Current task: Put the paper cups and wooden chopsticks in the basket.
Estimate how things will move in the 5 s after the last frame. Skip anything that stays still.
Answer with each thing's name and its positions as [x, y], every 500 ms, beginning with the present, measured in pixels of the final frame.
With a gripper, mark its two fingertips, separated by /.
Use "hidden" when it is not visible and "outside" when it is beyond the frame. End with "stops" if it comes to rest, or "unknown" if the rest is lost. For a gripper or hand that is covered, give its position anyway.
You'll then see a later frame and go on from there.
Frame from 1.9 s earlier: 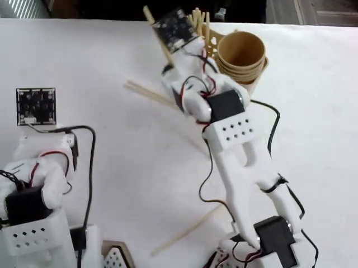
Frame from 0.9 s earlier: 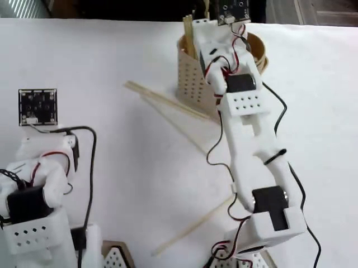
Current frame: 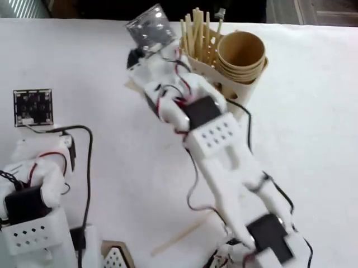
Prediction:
wooden chopstick: [168, 100] [168, 100] [168, 100] [168, 100] [167, 100] [169, 114] [176, 137] [168, 133] [160, 123] [154, 114] hidden
wooden chopstick: [164, 102] [164, 102] [164, 102] [164, 102] [165, 103] [167, 114] [173, 137] [165, 133] [158, 124] [152, 117] hidden
wooden chopstick: [175, 126] [175, 126] [175, 126] [175, 126] [175, 126] [173, 128] [154, 132] [151, 135] stops
right gripper: [134, 50]/[152, 45] [141, 78]/[158, 69] [152, 95]/[167, 85] [171, 98]/[185, 90] [168, 108]/[180, 98] [168, 122]/[179, 112] [158, 135]/[168, 125] [158, 132]/[162, 127] [150, 120]/[155, 116] [152, 99]/[157, 95] [190, 44]/[196, 42]

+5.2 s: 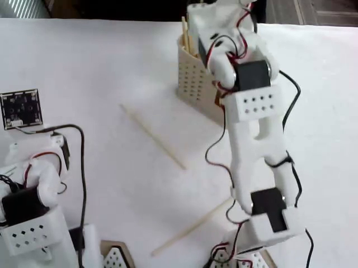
wooden chopstick: hidden [208, 32] [209, 36] [202, 46] stops
wooden chopstick: hidden [207, 33] [207, 37] [199, 48] stops
wooden chopstick: [194, 226] [194, 226] [194, 226] [194, 226] [194, 226] [194, 226] [194, 226] [201, 207] [209, 189] [216, 170] [230, 172]
left gripper: [56, 154]/[62, 152] [56, 154]/[62, 152] [56, 154]/[62, 152] [56, 154]/[62, 152] [56, 154]/[62, 152] [56, 154]/[62, 152] [56, 154]/[62, 152] [66, 141]/[74, 145] [75, 127]/[86, 137] [84, 114]/[97, 130] [123, 122]/[128, 143]
right gripper: [205, 22]/[211, 21] [205, 22]/[211, 21] [205, 25]/[215, 23] [211, 40]/[230, 38] [207, 103]/[218, 97] [202, 165]/[206, 156] [197, 228]/[194, 215] [205, 213]/[205, 204] [214, 199]/[216, 192] [222, 184]/[227, 181] [233, 185]/[239, 183]

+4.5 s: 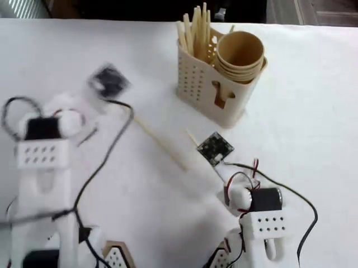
wooden chopstick: [153, 137] [153, 137] [153, 137] [153, 137] [151, 134] hidden hidden hidden hidden [193, 51] [190, 54]
wooden chopstick: [216, 170] [230, 172] [238, 173] [238, 173] [238, 173] [238, 173] [237, 175] [237, 175] [237, 176] [237, 178] [219, 174]
left gripper: [84, 114]/[97, 130] [123, 122]/[128, 143] [148, 126]/[148, 151] [153, 127]/[152, 147] [153, 133]/[152, 138] [150, 100]/[151, 106] [180, 23]/[185, 27] [189, 17]/[195, 20] [177, 15]/[191, 20] [166, 12]/[188, 21] [92, 42]/[128, 49]
right gripper: [222, 184]/[227, 181] [233, 185]/[239, 183] [240, 186]/[246, 184] [240, 186]/[246, 184] [240, 186]/[246, 184] [240, 186]/[246, 184] [239, 188]/[245, 185] [239, 188]/[245, 185] [239, 188]/[245, 186] [239, 189]/[244, 186] [224, 186]/[229, 183]

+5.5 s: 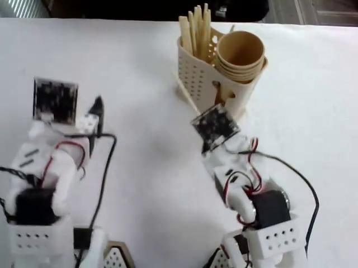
wooden chopstick: [200, 114] [203, 77] [206, 39] [202, 45] stops
left gripper: [63, 96]/[100, 96] [65, 112]/[98, 112] [67, 128]/[97, 127] [67, 128]/[97, 127] [68, 129]/[96, 128] [74, 133]/[88, 132] [82, 146]/[90, 145] [92, 164]/[99, 165] [95, 177]/[102, 178] [96, 181]/[102, 183] [96, 181]/[102, 183]
right gripper: [208, 133]/[214, 130] [204, 75]/[210, 73] [200, 17]/[207, 17] [196, 22]/[204, 21] [183, 64]/[189, 63] [196, 109]/[202, 109] [205, 146]/[210, 145] [210, 176]/[216, 175] [213, 186]/[218, 185] stops

